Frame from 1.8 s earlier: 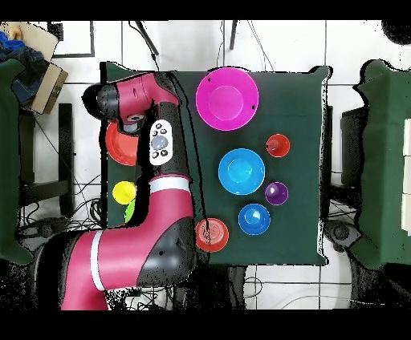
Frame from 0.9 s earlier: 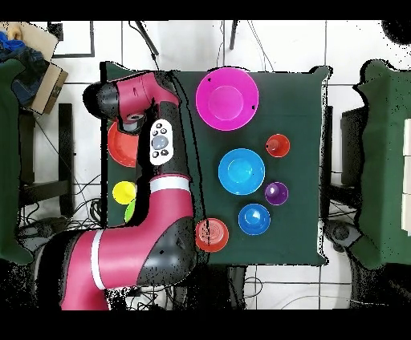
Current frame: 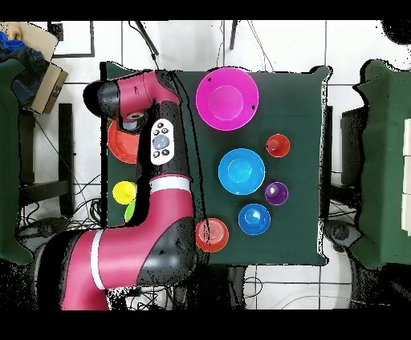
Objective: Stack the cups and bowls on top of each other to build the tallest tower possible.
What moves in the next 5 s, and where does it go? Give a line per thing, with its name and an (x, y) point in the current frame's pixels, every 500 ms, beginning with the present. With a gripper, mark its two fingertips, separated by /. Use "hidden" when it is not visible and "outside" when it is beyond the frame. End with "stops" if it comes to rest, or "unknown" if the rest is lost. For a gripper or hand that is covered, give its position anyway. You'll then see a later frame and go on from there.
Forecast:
large orange bowl: (132, 139) (132, 139) (132, 135) (133, 127) (137, 116) (142, 114) (144, 113) (145, 114) (144, 114) (142, 113) (140, 112)
gripper: (154, 124)/(156, 124) (154, 124)/(155, 124) (153, 121)/(154, 121) (151, 113)/(151, 113) (153, 106)/(153, 106) (159, 108)/(159, 108) (160, 108)/(160, 108) (160, 107)/(160, 107) stops

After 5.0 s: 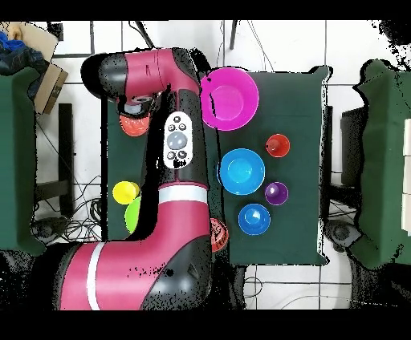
large orange bowl: (140, 112) (142, 113) (148, 109) (149, 109) (153, 108) (160, 107) (162, 106) (161, 99) (164, 92) (173, 89) (179, 87)
gripper: (157, 109)/(157, 109) (162, 107)/(162, 107) (167, 105)/(167, 105) (168, 105)/(168, 105) (174, 104)/(174, 104) (181, 104)/(181, 104) (182, 104)/(182, 104) (182, 95)/(182, 95) (187, 87)/(187, 87) (199, 87)/(199, 87) (202, 84)/(202, 84)

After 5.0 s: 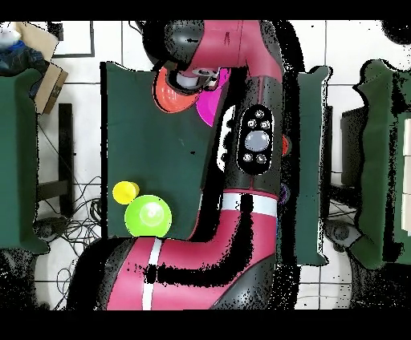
large orange bowl: (179, 87) (179, 83) (179, 83) (184, 83) (191, 80) (193, 81) (191, 81) (185, 79) (182, 78) (181, 78) (184, 79)
gripper: (202, 85)/(202, 85) (202, 81)/(202, 81) (203, 82)/(203, 82) (208, 81)/(208, 81) (216, 80)/(216, 80) (218, 82)/(218, 82) (216, 84)/(216, 84) (208, 81)/(208, 81) (206, 81)/(206, 81) (205, 81)/(205, 81) (210, 85)/(210, 85)

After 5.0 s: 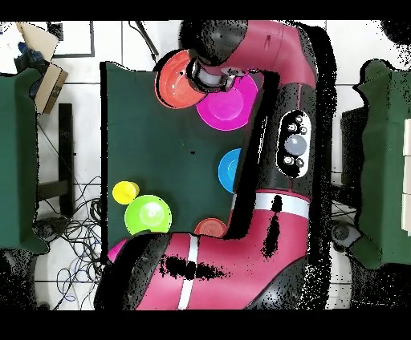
large orange bowl: (184, 79) (196, 78) (202, 78) (199, 79) (199, 78) (197, 77) (194, 75) (196, 75) stops
gripper: (210, 85)/(210, 85) (223, 85)/(223, 85) (227, 85)/(227, 85) (224, 86)/(224, 86) (226, 87)/(226, 87) (223, 86)/(223, 86) (220, 84)/(220, 84) (223, 84)/(223, 84) (222, 83)/(222, 83) (220, 82)/(220, 82) (224, 82)/(224, 82)

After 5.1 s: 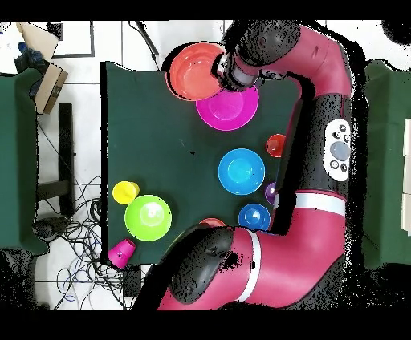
large orange bowl: (196, 72) (197, 71) (200, 73) (202, 79) (200, 78) (200, 85) (170, 77) stops
gripper: (224, 82)/(224, 82) (225, 81)/(225, 81) (227, 84)/(227, 84) (229, 90)/(229, 90) (227, 89)/(227, 89) (220, 86)/(227, 90) (217, 84)/(229, 91) (217, 85)/(229, 92) (217, 83)/(230, 90) (217, 82)/(229, 89) (216, 85)/(228, 91)

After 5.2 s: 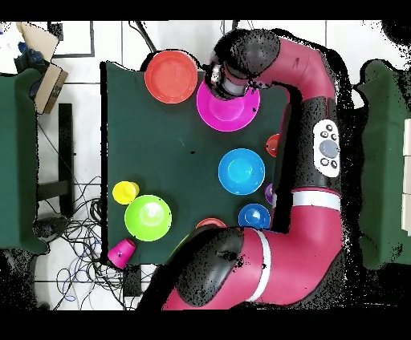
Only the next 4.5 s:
gripper: (214, 86)/(227, 91) (206, 88)/(219, 93) (206, 85)/(220, 90) (217, 77)/(231, 82) (226, 70)/(241, 75) (229, 66)/(244, 71) (229, 70)/(244, 74) stops

